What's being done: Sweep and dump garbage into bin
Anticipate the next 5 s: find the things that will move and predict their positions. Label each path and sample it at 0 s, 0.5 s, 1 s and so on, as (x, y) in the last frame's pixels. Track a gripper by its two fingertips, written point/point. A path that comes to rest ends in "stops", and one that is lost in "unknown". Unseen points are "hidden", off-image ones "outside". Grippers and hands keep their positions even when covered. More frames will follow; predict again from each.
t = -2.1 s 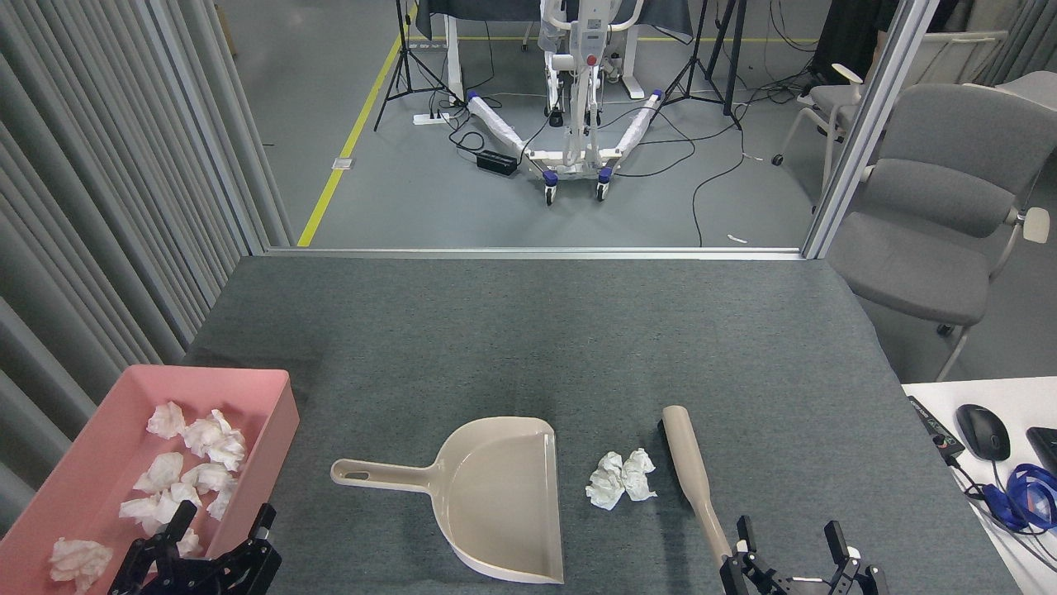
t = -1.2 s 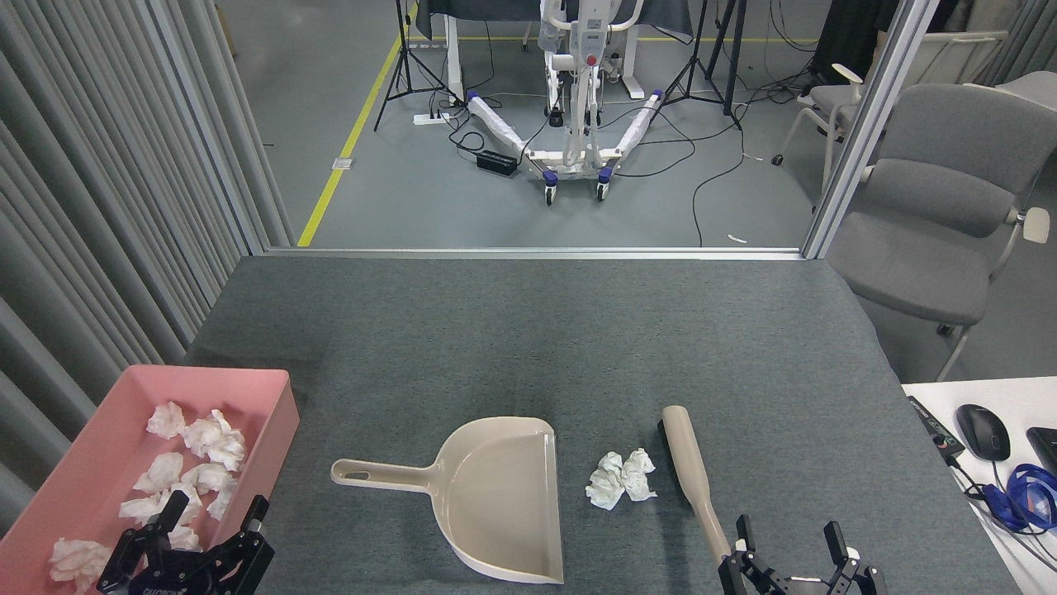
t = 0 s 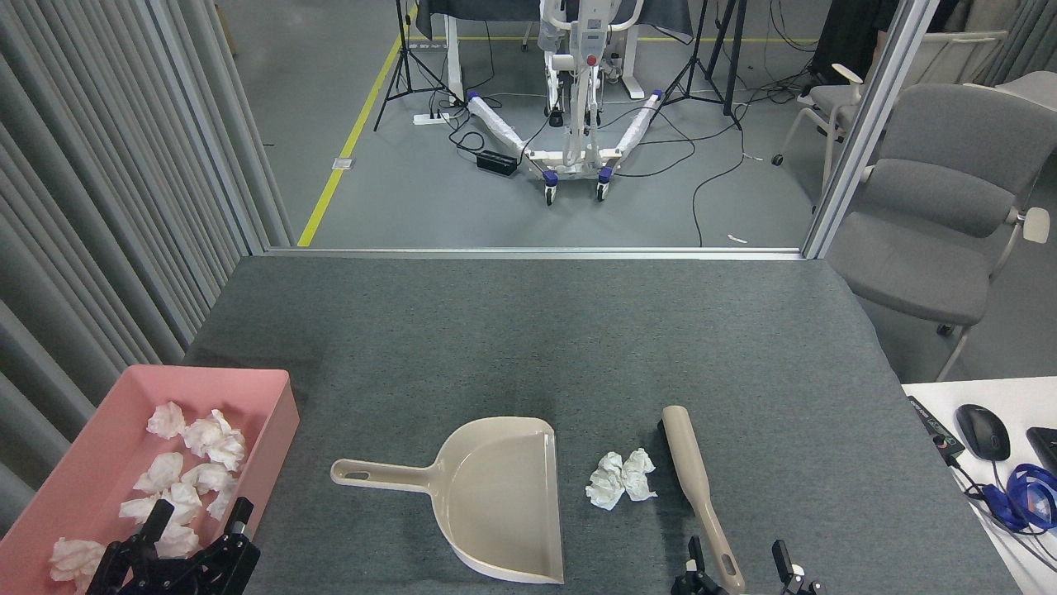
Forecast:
beige hand brush: (697, 489) (697, 489) (697, 489) (697, 489) (697, 489) (697, 489) (703, 488) (700, 499) (625, 510) (580, 491) (625, 465)
crumpled white paper ball: (606, 481) (606, 481) (606, 481) (606, 481) (606, 481) (606, 481) (606, 481) (606, 481) (531, 481) (462, 476) (450, 462)
crumpled white paper ball: (637, 474) (637, 474) (637, 474) (637, 474) (637, 474) (637, 474) (637, 474) (637, 474) (573, 478) (504, 482) (477, 475)
robot's left gripper: (164, 500)/(237, 495) (233, 482)/(286, 478) (355, 491)/(387, 480) (360, 505)/(380, 481) (341, 497)/(357, 471) (342, 493)/(354, 465) (352, 480)/(363, 455) (356, 481)/(366, 457) (362, 464)/(366, 455) (365, 458)/(365, 458) (352, 453)/(352, 453)
robot's right gripper: (776, 540)/(699, 537) (749, 549)/(676, 547) (748, 551)/(675, 548) (750, 546)/(680, 542) (738, 536)/(692, 533) (724, 537)/(708, 535) (720, 535)/(720, 535) (735, 550)/(735, 550) (653, 571)/(653, 571) (555, 557)/(555, 557) (665, 505)/(665, 505)

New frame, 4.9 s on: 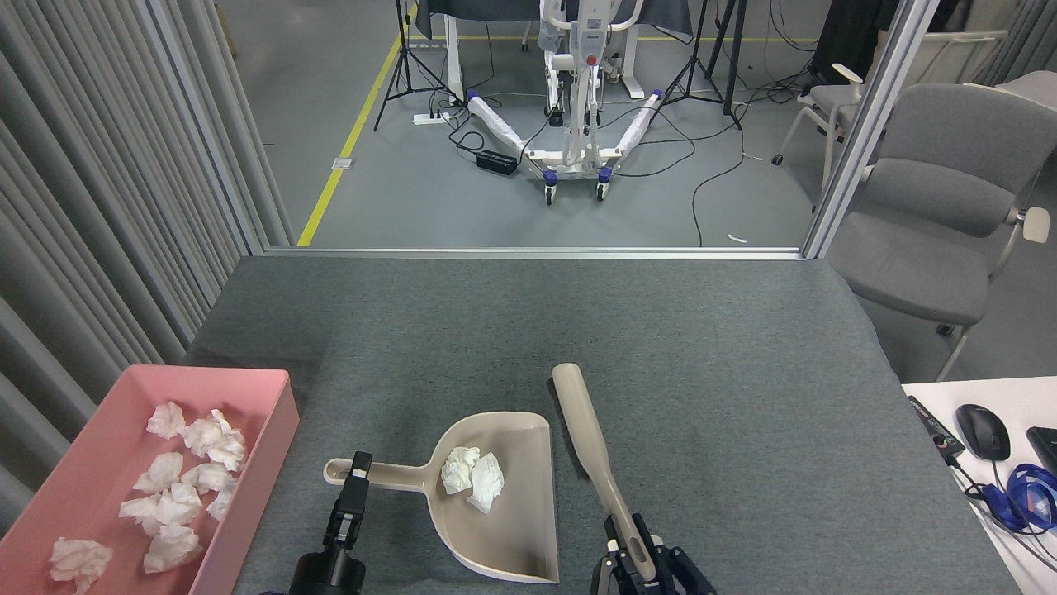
beige dustpan: (474, 493) (440, 462) (340, 443) (199, 430) (81, 433) (28, 444) (111, 393) (294, 402) (472, 456) (474, 465) (474, 481)
beige hand brush: (596, 463) (712, 470) (755, 480) (752, 483) stops
crumpled white paper ball: (459, 469) (424, 441) (326, 423) (189, 414) (77, 423) (94, 465) (180, 502) stops
crumpled white paper ball: (486, 483) (452, 453) (358, 436) (224, 427) (121, 434) (135, 469) (222, 476) stops
robot's left gripper: (358, 457)/(358, 457) (326, 433)/(326, 433) (207, 415)/(207, 415) (51, 401)/(51, 401) outside outside outside (199, 367)/(199, 367) (354, 414)/(354, 414) (352, 437)/(352, 437) (350, 480)/(360, 439)
robot's right gripper: (625, 514)/(625, 514) (770, 507)/(770, 507) (783, 529)/(783, 529) (780, 527)/(775, 527) (787, 525)/(771, 523) (812, 536)/(754, 529) (819, 538)/(757, 529) (835, 535)/(768, 527) (875, 527)/(799, 518) (896, 520)/(813, 513) (902, 519)/(819, 511)

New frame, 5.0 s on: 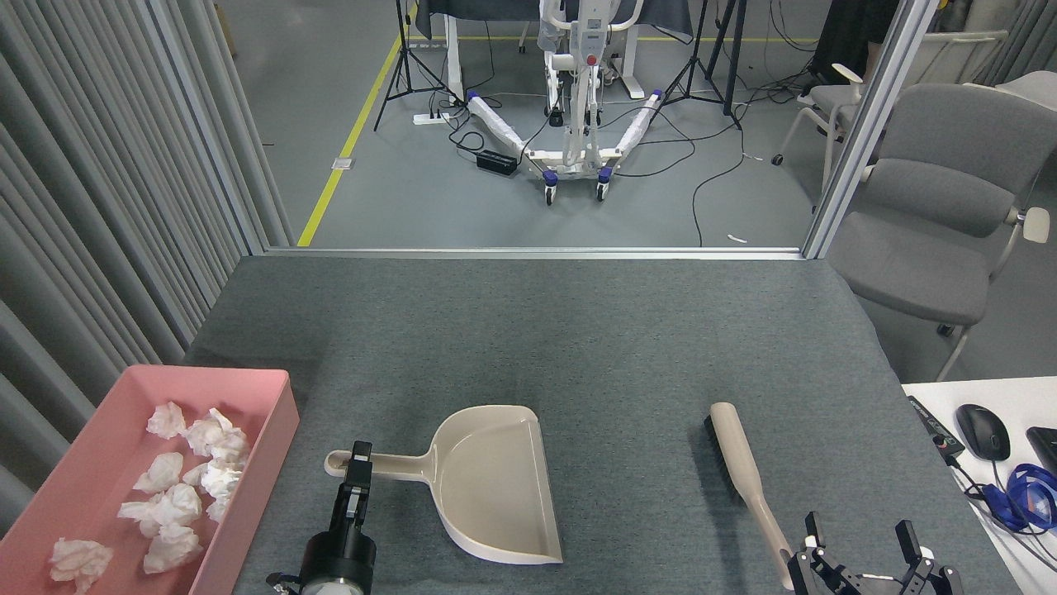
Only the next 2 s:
robot's left gripper: (350, 480)/(360, 439) (350, 507)/(361, 465) (308, 517)/(350, 490) (204, 467)/(282, 480) (162, 499)/(240, 503)
robot's right gripper: (902, 519)/(818, 511) (893, 515)/(810, 509) (873, 501)/(791, 497) stops

